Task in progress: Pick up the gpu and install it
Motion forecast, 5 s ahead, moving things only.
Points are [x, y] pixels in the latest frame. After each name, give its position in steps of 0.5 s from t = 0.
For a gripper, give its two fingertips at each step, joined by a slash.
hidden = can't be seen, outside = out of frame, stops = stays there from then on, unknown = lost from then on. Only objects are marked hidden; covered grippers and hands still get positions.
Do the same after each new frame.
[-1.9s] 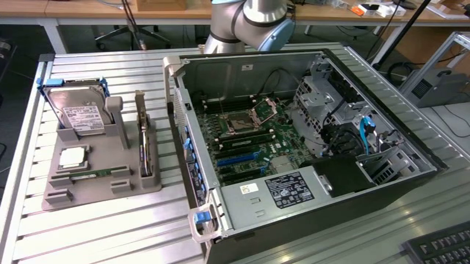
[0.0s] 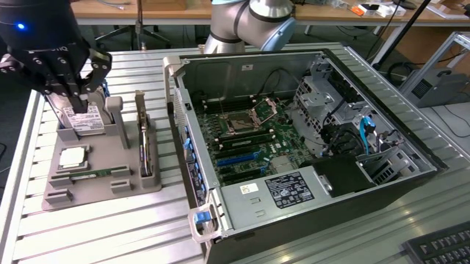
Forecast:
gripper: [81, 108]/[80, 108] [99, 111]/[99, 111] [110, 112]/[109, 112] [110, 112]/[109, 112] [117, 111]/[117, 111] [127, 110]/[126, 110] [127, 110]/[126, 110] [131, 110]/[122, 111] [139, 109]/[114, 111] [140, 112]/[115, 114] [153, 113]/[130, 115]

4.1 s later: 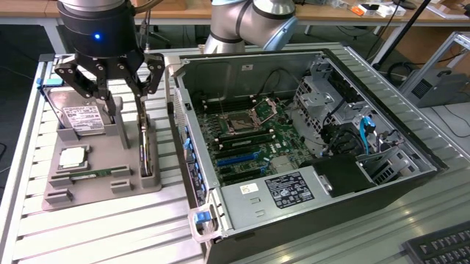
graphics card: [145, 144] [145, 144] [145, 144] [145, 144] [145, 144] [145, 144] [145, 144] [145, 144] [145, 144] [143, 138] [141, 127]
gripper: [139, 109]/[114, 111] [140, 112]/[116, 114] [153, 113]/[131, 115] [152, 111]/[130, 113] [148, 115]/[126, 117] [147, 119]/[126, 121] [147, 122]/[127, 124] [150, 130]/[130, 132] [148, 137]/[139, 138] [145, 124]/[136, 125] [144, 115]/[134, 115]

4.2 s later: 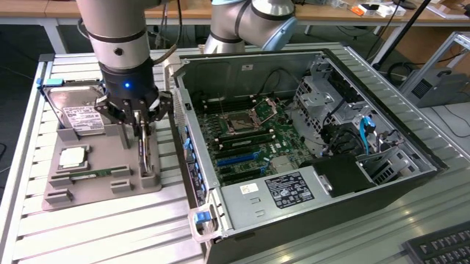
graphics card: [145, 144] [142, 133] [140, 122] [137, 111] [135, 100] [133, 93] [131, 87] [138, 89] [150, 91] [170, 92] [186, 93]
gripper: [147, 135]/[139, 136] [145, 121]/[136, 122] [143, 112]/[133, 112] [141, 103]/[132, 104] [139, 89]/[128, 90] [136, 73]/[125, 74] [135, 69]/[124, 70] [140, 71]/[128, 71] [156, 71]/[145, 72] [174, 72]/[163, 72] [188, 73]/[177, 73]

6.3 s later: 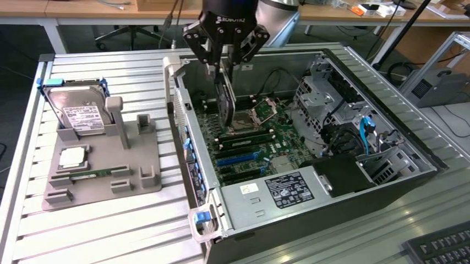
graphics card: [224, 96] [236, 97] [250, 98] [263, 99] [275, 100] [285, 100] stops
gripper: [226, 79]/[217, 80] [239, 82]/[230, 82] [251, 84]/[242, 84] [263, 86]/[255, 86] [275, 87]/[267, 88] [287, 89]/[280, 90] [291, 89]/[284, 90] stops

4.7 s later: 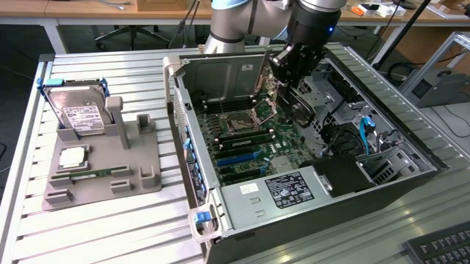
graphics card: [289, 99] [288, 99] [287, 99] [286, 98] [285, 98] [284, 99] [283, 100] [282, 100] [281, 100] stops
gripper: [290, 90]/[284, 92] [289, 90]/[284, 93] [288, 91]/[284, 94] [287, 91]/[284, 95] [286, 92]/[283, 96] [285, 92]/[283, 97] [284, 92]/[283, 97] [283, 93]/[283, 98] stops

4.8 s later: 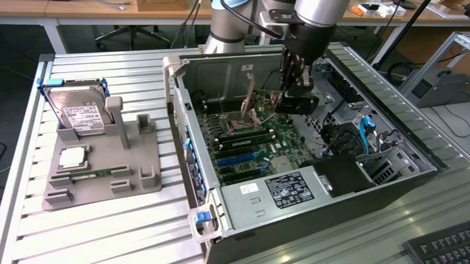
graphics card: [280, 103] [279, 104] [278, 105] [276, 108] [273, 111] [269, 115] [266, 118] [263, 122] [258, 125] [254, 128] [251, 132]
gripper: [283, 95]/[284, 101] [281, 96]/[284, 102] [280, 97]/[284, 103] [280, 97]/[284, 103] [277, 99]/[281, 104] [272, 105]/[275, 110] [268, 110]/[272, 116] [264, 114]/[267, 120] [259, 117]/[262, 124] [255, 123]/[258, 129] [252, 127]/[255, 134]

